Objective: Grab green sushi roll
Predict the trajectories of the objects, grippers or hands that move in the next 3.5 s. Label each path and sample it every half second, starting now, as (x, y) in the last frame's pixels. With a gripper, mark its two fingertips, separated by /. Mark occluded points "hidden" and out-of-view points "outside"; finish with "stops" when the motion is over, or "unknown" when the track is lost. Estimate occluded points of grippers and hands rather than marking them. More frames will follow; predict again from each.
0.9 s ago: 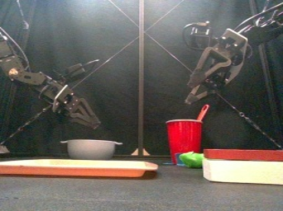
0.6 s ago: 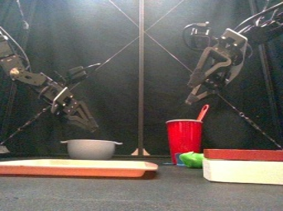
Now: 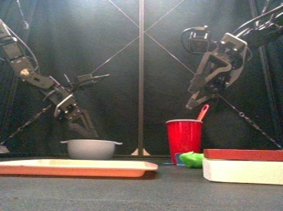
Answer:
left gripper: (92, 141)/(98, 138) (90, 142)/(97, 140) (92, 141)/(97, 139) (95, 135)/(99, 134) (91, 137)/(96, 135) (88, 141)/(94, 140) (85, 145)/(91, 144) (86, 145)/(91, 144)

